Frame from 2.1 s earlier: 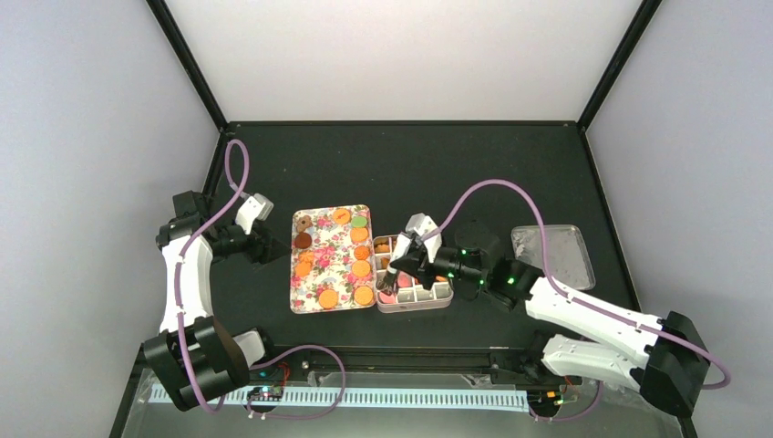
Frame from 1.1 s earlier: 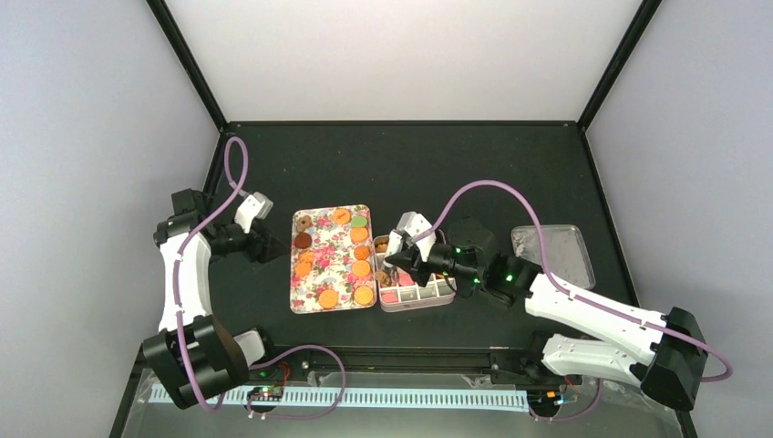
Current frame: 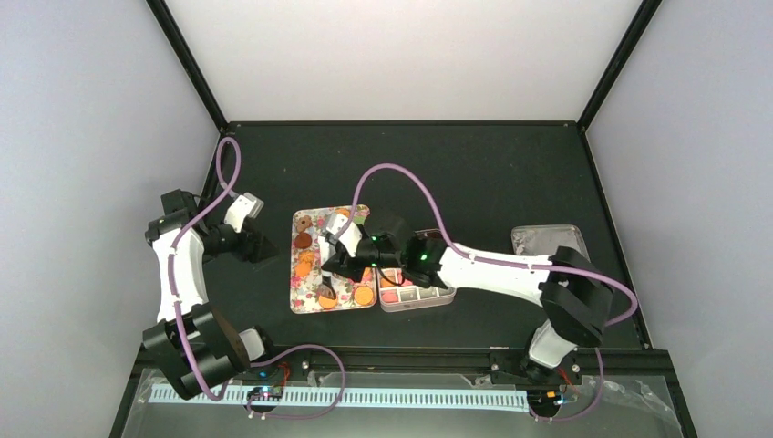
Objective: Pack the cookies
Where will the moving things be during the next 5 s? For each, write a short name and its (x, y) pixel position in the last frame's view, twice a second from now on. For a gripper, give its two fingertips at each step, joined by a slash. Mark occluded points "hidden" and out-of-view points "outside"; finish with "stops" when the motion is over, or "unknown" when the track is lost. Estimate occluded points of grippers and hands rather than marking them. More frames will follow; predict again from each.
white-handled serving tongs: (326, 267) (325, 264) (338, 262) (373, 260) (407, 259) (412, 267) (415, 265) (418, 264) (418, 267) (422, 269) (419, 260)
large round orange cookie: (327, 298) (327, 298) (340, 295) (371, 289) (403, 282) (412, 291) stops
robot's left gripper: (261, 226)/(281, 240) (262, 228)/(281, 242) (263, 228)/(282, 243) (264, 228)/(282, 243) (269, 225)/(286, 241) (270, 225)/(286, 241) (270, 226)/(287, 243) (271, 228)/(287, 245) (273, 230)/(288, 248) (274, 231)/(289, 248) (301, 243)/(310, 265)
robot's right gripper: (316, 262)/(322, 246) (310, 267)/(315, 250) (310, 265)/(313, 256) (325, 242)/(329, 232) (392, 247)/(397, 238) (397, 256)/(401, 246) (398, 254)/(406, 241) (405, 241)/(412, 230) (403, 245)/(409, 233) (403, 239)/(408, 229) (395, 228)/(400, 220)

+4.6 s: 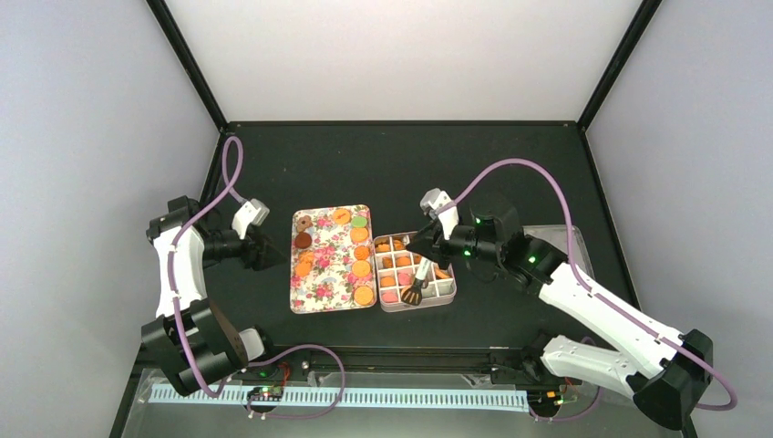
white-handled serving tongs: (423, 269) (418, 258) (418, 260) (420, 263) (422, 263) (424, 263) (424, 264) (420, 259) (400, 248) (370, 238) (352, 281)
large round orange cookie: (411, 295) (408, 289) (409, 292) (408, 295) (408, 295) (408, 296) (411, 325) stops
robot's left gripper: (275, 231)/(289, 248) (307, 244)/(315, 267) (350, 253)/(352, 280) (403, 261)/(404, 277) (413, 269)/(411, 280) (413, 284)/(413, 285) (413, 288)/(413, 288) (409, 277)/(409, 277) (384, 253)/(384, 254) (344, 237)/(343, 238) (329, 237)/(329, 237)
robot's right gripper: (403, 238)/(408, 229) (394, 225)/(399, 218) (394, 227)/(399, 219) (399, 230)/(404, 223) (405, 229)/(410, 222) (406, 228)/(411, 221) (406, 229)/(413, 219) (404, 230)/(418, 210) (393, 223)/(414, 196) (357, 191)/(386, 175) (359, 177)/(392, 166)

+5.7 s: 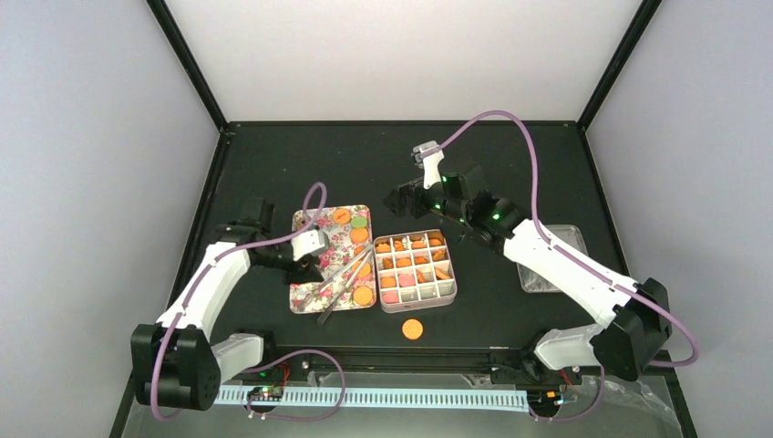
white-handled serving tongs: (339, 281) (340, 281) (341, 280) (336, 263) (333, 213) (332, 172) (333, 175) (333, 175) (334, 172) (333, 176) (326, 193)
robot's left gripper: (326, 256)/(329, 273) (322, 280)/(325, 290) (329, 288)/(329, 290) (320, 261)/(320, 261) (304, 177)/(305, 178) (303, 180)/(303, 181) (305, 186)/(306, 187) (293, 183)/(293, 183) (296, 187)/(298, 188) (298, 200)/(310, 213) (292, 200)/(293, 201)
robot's right gripper: (383, 191)/(417, 175) (388, 194)/(423, 179) (394, 197)/(428, 184) (393, 194)/(427, 182) (359, 194)/(387, 184) (326, 185)/(349, 178) (325, 179)/(332, 177) (343, 184)/(347, 183) (347, 183)/(351, 182) (348, 182)/(350, 182) (331, 189)/(340, 186)

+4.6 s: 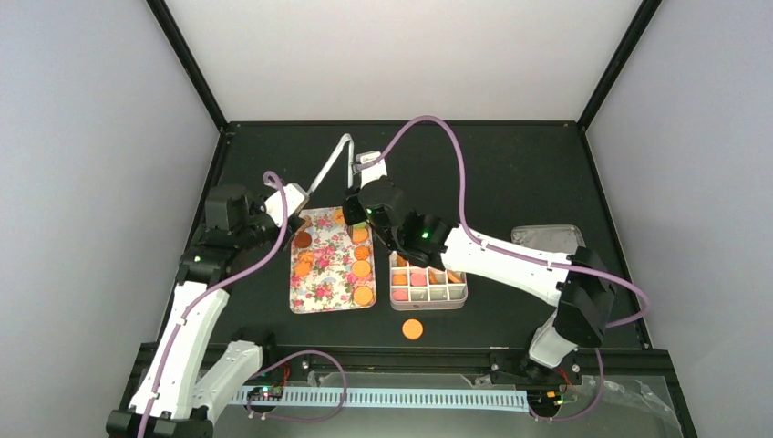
white-handled serving tongs: (332, 177) (325, 203) (315, 255) (330, 256) (342, 246) (348, 246) (350, 233) (356, 225) (341, 228) (332, 224) (333, 224)
robot's left gripper: (295, 199)/(307, 212) (291, 199)/(292, 200) (321, 208)/(322, 209) (324, 214)/(325, 215) (330, 201)/(331, 202) (331, 188)/(331, 189) (315, 152)/(326, 194) (317, 197)/(319, 242) (326, 236)/(325, 259) (323, 245)/(322, 258) (323, 251)/(323, 252)
robot's right gripper: (346, 182)/(348, 182) (325, 195)/(340, 189) (351, 214)/(368, 187) (365, 228)/(376, 196) (367, 236)/(374, 211) (356, 257)/(353, 243) (357, 230)/(357, 229) (378, 226)/(379, 225) (350, 234)/(351, 233) (344, 233)/(344, 232) (334, 241)/(347, 221)

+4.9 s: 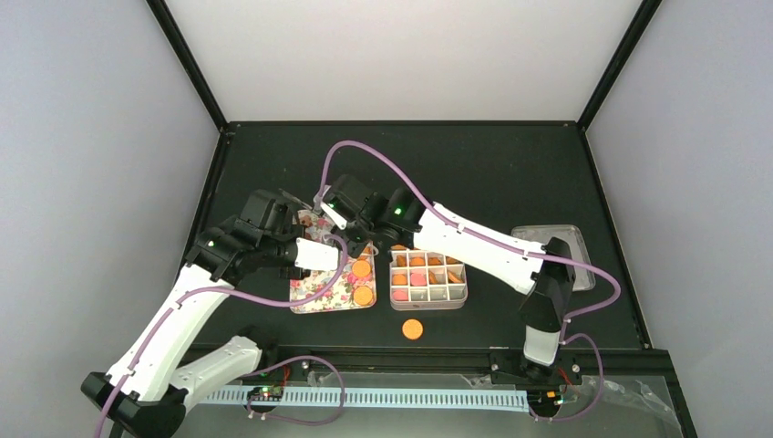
white-handled serving tongs: (330, 223) (341, 229) (346, 191) (347, 185) (345, 190) (345, 192) (344, 201) (348, 209) (352, 217) stops
robot's left gripper: (322, 251)/(322, 253) (333, 251)/(333, 253) (347, 198)/(347, 199) (348, 197)/(348, 198) (346, 201)/(346, 203) (345, 206)/(345, 207) (343, 201)/(344, 208) (328, 192)/(342, 220) (323, 225)/(334, 253) (334, 253)/(334, 259) (333, 255)/(333, 256)
robot's right gripper: (337, 237)/(344, 227) (357, 204)/(391, 174) (404, 202)/(426, 171) (365, 195)/(370, 162) (341, 193)/(349, 164) (332, 187)/(338, 162) (332, 192)/(335, 174) (340, 194)/(346, 181) (344, 207)/(349, 193) (341, 213)/(342, 196) (340, 212)/(342, 189)

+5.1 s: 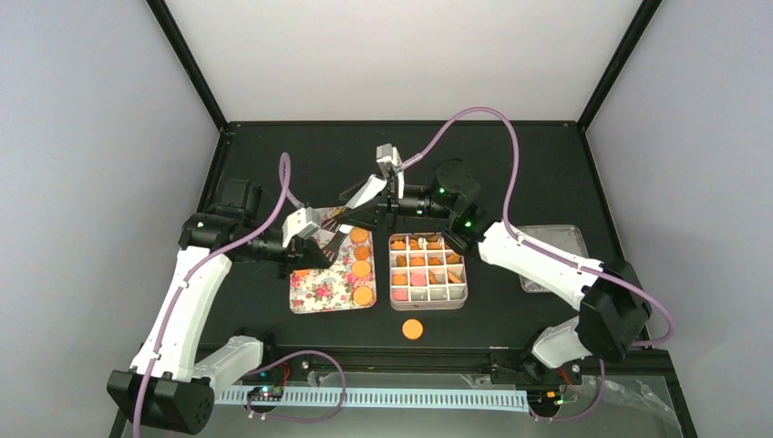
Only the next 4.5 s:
white-handled serving tongs: (354, 213) (354, 223) (347, 231) (329, 238) (316, 233) (292, 233) (295, 239) (308, 245) (308, 236) (294, 228)
robot's left gripper: (333, 253)/(333, 254) (329, 240)/(333, 256) (281, 211)/(302, 234) (248, 204)/(273, 217) (248, 202)/(273, 215) (233, 206)/(260, 216) (233, 207)/(259, 217) (238, 207)/(261, 217) (241, 209)/(264, 218) (232, 204)/(255, 212)
robot's right gripper: (340, 211)/(341, 188) (341, 217)/(344, 198) (339, 216)/(345, 200) (314, 232)/(321, 216) (301, 225)/(309, 209) (278, 224)/(286, 209) (276, 238)/(283, 222) (293, 239)/(298, 229) (305, 236)/(309, 228) (271, 212)/(275, 205)

